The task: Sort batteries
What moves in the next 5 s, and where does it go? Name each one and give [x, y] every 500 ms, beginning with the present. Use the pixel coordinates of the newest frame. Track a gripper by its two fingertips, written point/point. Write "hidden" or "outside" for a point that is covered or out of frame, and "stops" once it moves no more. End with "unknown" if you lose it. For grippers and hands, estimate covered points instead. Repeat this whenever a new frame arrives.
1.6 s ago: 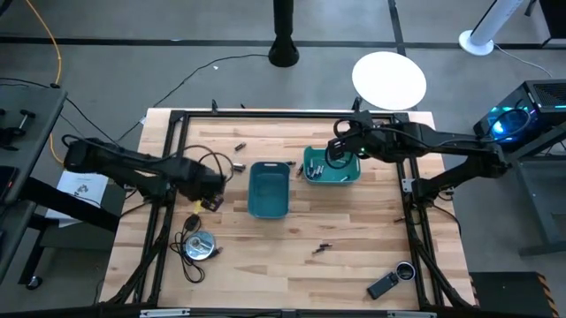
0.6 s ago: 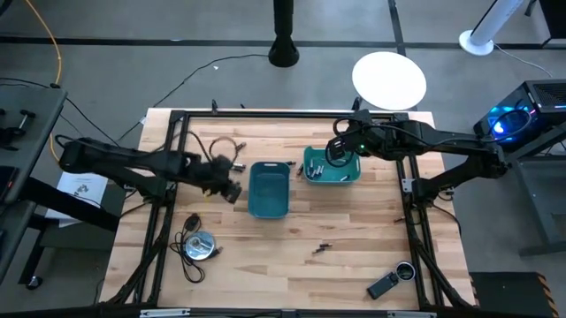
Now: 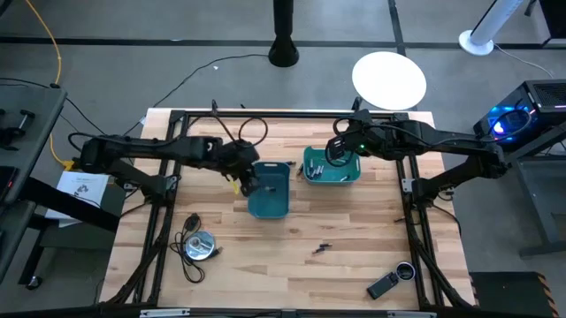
black battery: [269, 188] [268, 190] [268, 192] [268, 192] [268, 192] [268, 193] [269, 197] [271, 204] [274, 211] stops
robot's left gripper: [255, 167]/[259, 176] [232, 157]/[232, 166] [237, 164]/[236, 171] [236, 170]/[234, 177] [237, 164]/[237, 166] [258, 176]/[259, 181] [237, 153]/[237, 164] [240, 160]/[239, 169] [246, 133]/[246, 135] [301, 160]/[302, 161] [318, 154]/[319, 163]

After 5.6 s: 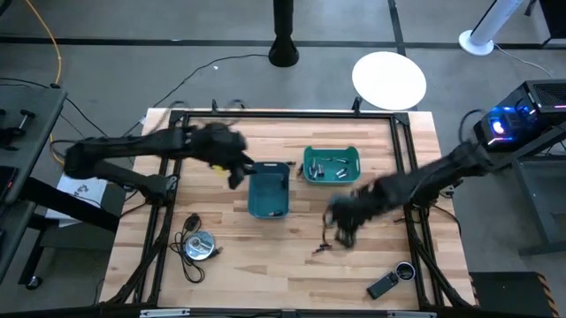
black battery: [325, 246] hidden hidden hidden [263, 190] [262, 183] [262, 178] stops
black battery: [318, 251] hidden hidden [318, 251] [318, 251] [318, 251] hidden hidden hidden [272, 177] [272, 177]
robot's left gripper: [255, 164]/[257, 171] [234, 145]/[238, 152] [233, 146]/[237, 152] [218, 132]/[221, 139] [217, 132]/[221, 139] [221, 131]/[225, 138] [221, 131]/[226, 138] [221, 129]/[226, 136] [225, 130]/[230, 137] [235, 136]/[240, 143] [240, 142]/[244, 149]
robot's right gripper: [339, 228]/[340, 226] [333, 254]/[333, 243] [326, 239]/[326, 238] [292, 191]/[292, 190] [288, 206]/[291, 197] [320, 251]/[318, 239] [320, 251]/[319, 244] [303, 208]/[303, 207] [275, 190]/[276, 184] [314, 163]/[315, 161] [350, 167]/[350, 167]

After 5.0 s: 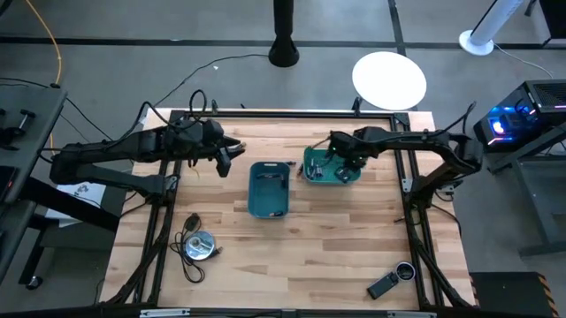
green plastic tray: [332, 165] [346, 166] [346, 166] [346, 166] [346, 166] [346, 166] [346, 166] [346, 166] [346, 166] [346, 166] [354, 166]
black battery: [240, 147] [240, 147] [240, 147] [240, 147] hidden hidden hidden hidden [263, 208] [266, 210] [269, 211]
robot's left gripper: [240, 142]/[244, 149] [240, 139]/[244, 147] [239, 136]/[244, 143] [232, 133]/[239, 138] [236, 142]/[243, 148] [240, 144]/[241, 145] [264, 157]/[265, 158] [266, 174]/[269, 184] [236, 138]/[242, 147] [228, 136]/[235, 145] [227, 137]/[234, 147]
robot's right gripper: [350, 167]/[350, 167] [369, 166]/[369, 166] [313, 140]/[313, 140] [301, 126]/[301, 126] [303, 135]/[303, 135] [304, 140]/[304, 140] [308, 139]/[308, 139] [301, 150]/[303, 148] [293, 160]/[299, 156] [298, 164]/[303, 159] [317, 175]/[318, 168]

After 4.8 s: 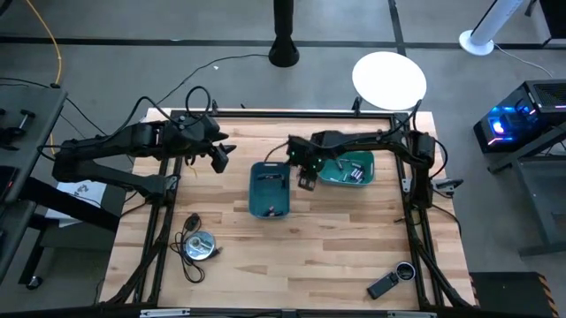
green plastic tray: [346, 166] [366, 165] stops
teal and silver battery: [354, 173] [372, 171] [376, 172] stops
black battery: [300, 170] [300, 170] hidden hidden hidden hidden hidden [271, 193] [264, 200] stops
robot's right gripper: [305, 176]/[307, 169] [334, 165]/[336, 157] [306, 169]/[305, 162] [301, 173]/[298, 166] [304, 183]/[302, 177] [317, 166]/[317, 165] [298, 158]/[298, 157] [274, 171]/[277, 165] [294, 155]/[295, 147] [290, 169]/[290, 161] [304, 154]/[304, 153]

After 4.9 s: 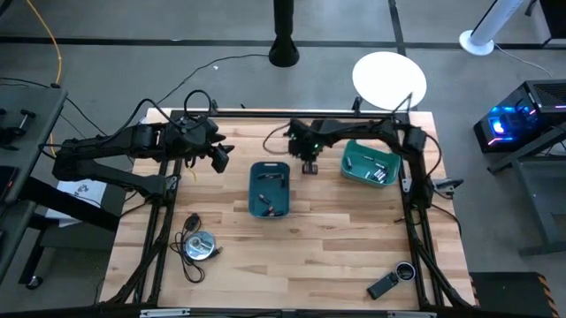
blue plastic tray: [269, 190] [269, 190] [269, 190] [264, 189] [257, 188] [249, 186] stops
black battery: [275, 213] [275, 213] [275, 213] [272, 212] [267, 210] [262, 206] stops
black battery: [283, 182] [283, 182] [283, 182] [277, 181] [268, 179] [257, 176] stops
black battery: [263, 177] [263, 177] [263, 177] hidden hidden hidden [238, 178] stops
black battery: [272, 177] [272, 177] [272, 177] hidden hidden hidden [246, 174] stops
black battery: [269, 211] [269, 211] [269, 211] [265, 211] [260, 209] [253, 208] stops
black battery: [264, 200] [261, 203] [261, 206] [257, 205] [252, 204] [247, 202] stops
black battery: hidden hidden [272, 192] hidden hidden [250, 194] stops
robot's left gripper: [225, 137]/[233, 146] [230, 138]/[238, 147] [245, 153]/[251, 162] [271, 192]/[271, 192] [240, 187]/[240, 187] [233, 178]/[233, 178] [223, 162]/[223, 162] [226, 157]/[226, 157] [216, 142]/[216, 142] [221, 154]/[221, 154] [216, 184]/[216, 184]
robot's right gripper: [302, 160]/[302, 159] [286, 178]/[286, 177] [285, 182]/[287, 171] [322, 142]/[323, 141] [319, 153]/[319, 153] [282, 169]/[283, 167] [282, 178]/[285, 169] [288, 177]/[288, 176] [261, 188]/[262, 185] [285, 173]/[288, 165] [356, 153]/[356, 153]

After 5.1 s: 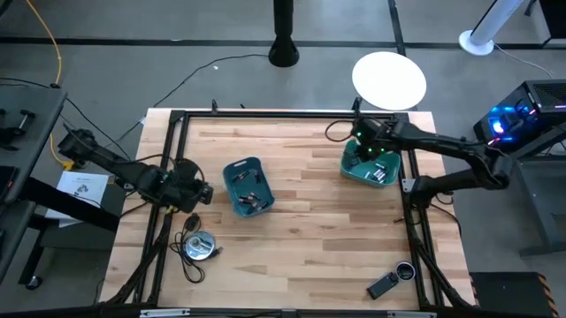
blue plastic tray: [249, 186] [249, 186] [256, 186] [264, 190] [265, 188] stops
green plastic tray: [370, 164] [368, 164] [344, 165] [320, 173] [317, 178] stops
black battery: [262, 206] [262, 206] [264, 208] [268, 211] [271, 209] stops
black battery: [257, 176] [257, 176] [264, 178] [274, 183] [276, 181] [279, 181] stops
teal and silver battery: [378, 173] [375, 173] [354, 171] hidden hidden [328, 187] stops
black battery: [238, 178] [238, 178] [247, 175] [260, 176] stops
black battery: [246, 174] [246, 174] [255, 173] [268, 176] stops
black battery: [252, 208] [252, 208] [255, 207] [259, 210] [261, 208] stops
black battery: [246, 201] [246, 201] [250, 200] [257, 200] stops
black battery: [251, 198] [251, 198] [255, 197] [259, 198] stops
robot's left gripper: [209, 183]/[209, 183] [220, 190]/[220, 190] [236, 177]/[236, 177] [248, 178]/[248, 178] [251, 173]/[251, 173] [251, 172]/[251, 172] [249, 168]/[249, 168] [249, 165]/[249, 165] [231, 172]/[231, 172] [224, 173]/[224, 173] [225, 174]/[225, 174]
robot's right gripper: [358, 156]/[358, 156] [341, 161]/[341, 161] [318, 171]/[318, 171] [297, 188]/[297, 188] [287, 184]/[287, 184] [290, 181]/[290, 181] [292, 186]/[292, 186] [316, 163]/[316, 163] [340, 144]/[340, 144] [351, 162]/[351, 162] [348, 171]/[348, 171]

